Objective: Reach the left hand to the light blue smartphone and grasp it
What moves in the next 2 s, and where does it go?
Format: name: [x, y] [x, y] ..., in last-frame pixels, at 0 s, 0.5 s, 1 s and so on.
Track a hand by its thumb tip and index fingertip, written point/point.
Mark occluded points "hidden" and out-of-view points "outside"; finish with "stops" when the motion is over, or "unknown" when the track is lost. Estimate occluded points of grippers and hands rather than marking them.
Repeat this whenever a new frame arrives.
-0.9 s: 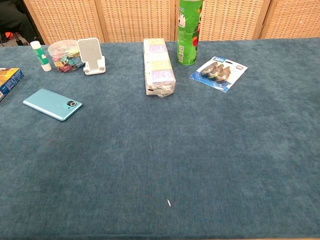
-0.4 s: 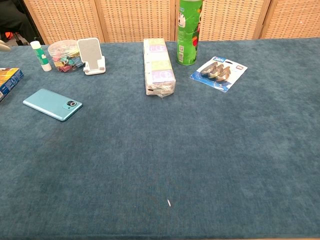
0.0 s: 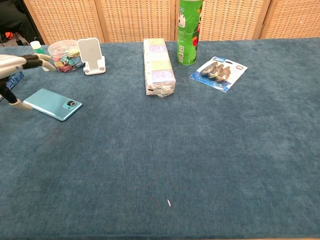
light blue smartphone: [53, 104] [53, 104] [50, 107] [38, 109] [47, 102]
left robot hand: [32, 108]/[56, 71] [38, 118]/[63, 82] [40, 118]/[62, 95] [27, 118]/[52, 102] [41, 86]/[53, 88]

